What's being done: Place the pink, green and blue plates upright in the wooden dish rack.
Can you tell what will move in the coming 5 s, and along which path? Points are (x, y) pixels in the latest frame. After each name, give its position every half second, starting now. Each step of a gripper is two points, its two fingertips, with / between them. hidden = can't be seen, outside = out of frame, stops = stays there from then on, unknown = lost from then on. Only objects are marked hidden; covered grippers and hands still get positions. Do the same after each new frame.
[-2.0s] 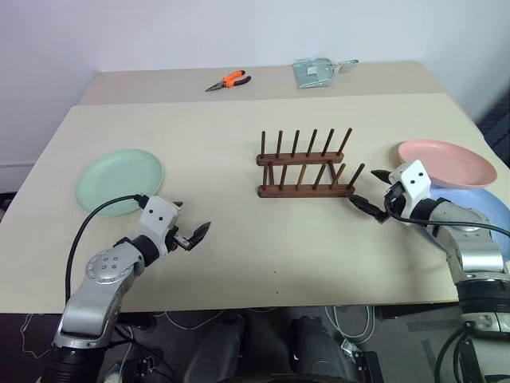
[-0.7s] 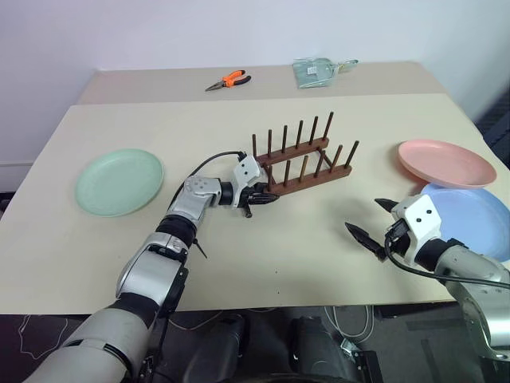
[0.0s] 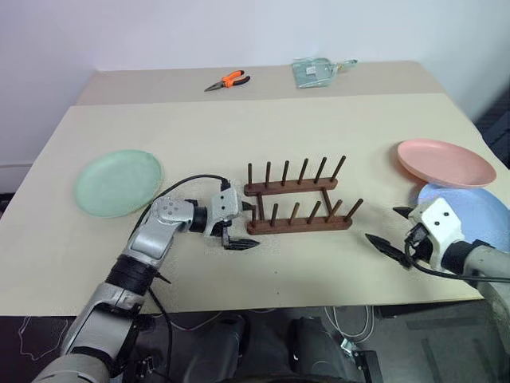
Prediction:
wooden dish rack: (299, 200) (299, 200) (298, 190) (297, 175) (297, 175) (297, 175) (297, 175) (298, 173) (300, 171) stops
pink plate: (447, 164) (447, 164) (447, 164) (447, 164) (434, 149) (402, 111) (371, 73) (363, 87) (373, 102) (378, 124) (354, 144)
left gripper: (256, 207)/(261, 243) (250, 250)/(253, 258) (267, 224)/(271, 230) (266, 210)/(271, 216) (265, 217)/(270, 223) (262, 214)/(267, 219) (260, 211)/(264, 215) (257, 209)/(261, 214) (259, 210)/(263, 215) (261, 211)/(265, 216) (250, 201)/(267, 220)
right gripper: (365, 234)/(392, 208) (349, 247)/(352, 243) (333, 224)/(336, 221) (361, 195)/(370, 183) (400, 168)/(417, 147) (381, 138)/(398, 124) (363, 108)/(379, 102) (359, 109)/(371, 109) (369, 116)/(380, 116) (373, 128)/(383, 129) (376, 110)/(410, 104)

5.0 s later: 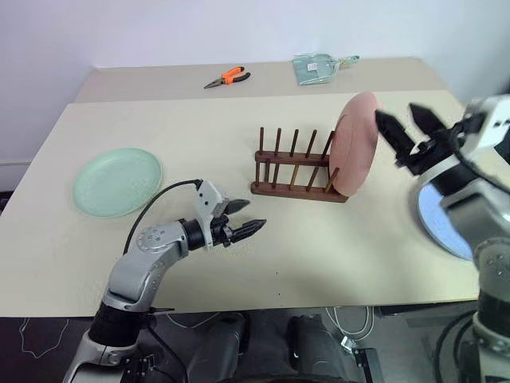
green plate: (120, 183) (122, 181) (127, 176) (180, 120) (244, 96) (270, 93) (299, 97) (310, 115) (305, 140) stops
left gripper: (250, 201)/(267, 220) (152, 165)/(177, 171) (110, 194)/(118, 199) (138, 129)/(142, 134) (193, 92)/(196, 99) (130, 62)/(157, 52) (189, 147)/(215, 155) (227, 181)/(251, 199) (234, 186)/(257, 205) (236, 184)/(258, 204) (245, 183)/(265, 203)
right gripper: (376, 110)/(410, 104) (331, 119)/(370, 74) (268, 193)/(283, 147) (258, 195)/(268, 143) (262, 153)/(262, 135) (266, 145)/(264, 137) (287, 124)/(299, 119) (300, 124)/(313, 122) (286, 132)/(314, 126) (355, 73)/(403, 43) (398, 205)/(440, 192)

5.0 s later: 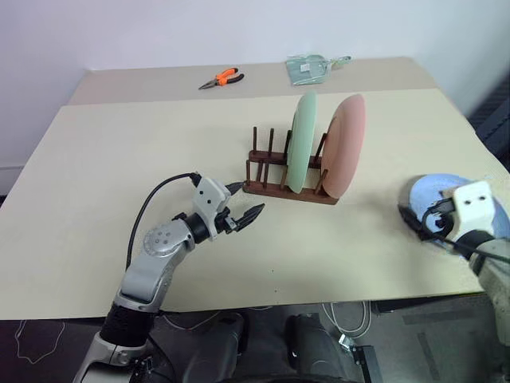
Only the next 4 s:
blue plate: (461, 216) (465, 215) (469, 20) (290, 28) (261, 87) (259, 113) (257, 138) stops
left gripper: (245, 183)/(265, 203) (244, 184)/(265, 205) (235, 179)/(256, 199) (188, 166)/(213, 180) (189, 169)/(214, 183) (199, 177)/(222, 191) (209, 184)/(231, 200) (213, 186)/(235, 203) (170, 189)/(194, 203)
right gripper: (398, 205)/(440, 192) (424, 214)/(434, 205) (432, 48)/(449, 45) (307, 0)/(320, 0) (260, 46)/(268, 47) (256, 59)/(264, 59) (252, 72)/(260, 70) (279, 0)/(315, 0) (394, 180)/(426, 166)

